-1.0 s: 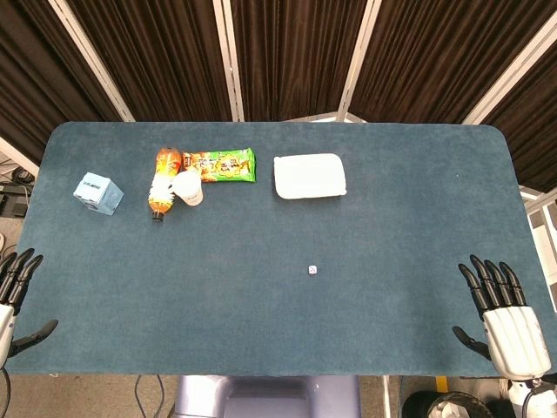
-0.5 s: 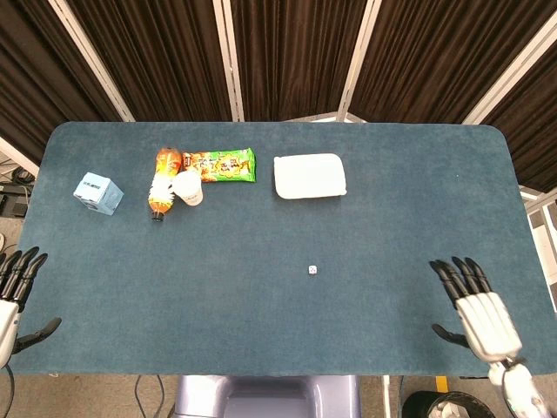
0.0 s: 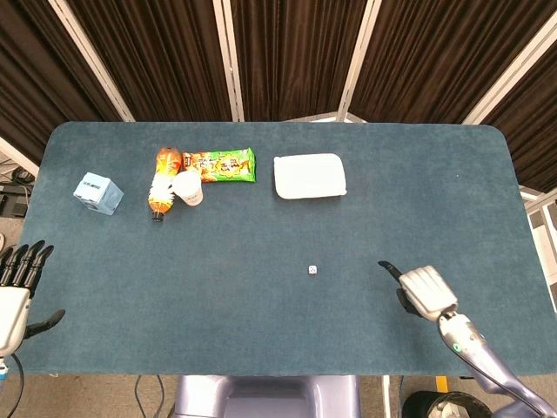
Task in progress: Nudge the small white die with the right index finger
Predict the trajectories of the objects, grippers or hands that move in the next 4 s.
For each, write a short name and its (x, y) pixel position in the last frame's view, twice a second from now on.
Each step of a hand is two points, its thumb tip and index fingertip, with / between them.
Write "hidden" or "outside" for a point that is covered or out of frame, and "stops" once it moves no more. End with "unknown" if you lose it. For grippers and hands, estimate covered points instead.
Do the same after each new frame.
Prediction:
right robot hand: (399, 291)/(379, 263) (362, 291)/(340, 267) (332, 288)/(312, 269) (326, 286)/(310, 269) (332, 285)/(313, 267) (332, 286)/(314, 269) (331, 295)/(314, 279) (339, 299)/(320, 279) (372, 290)/(348, 259)

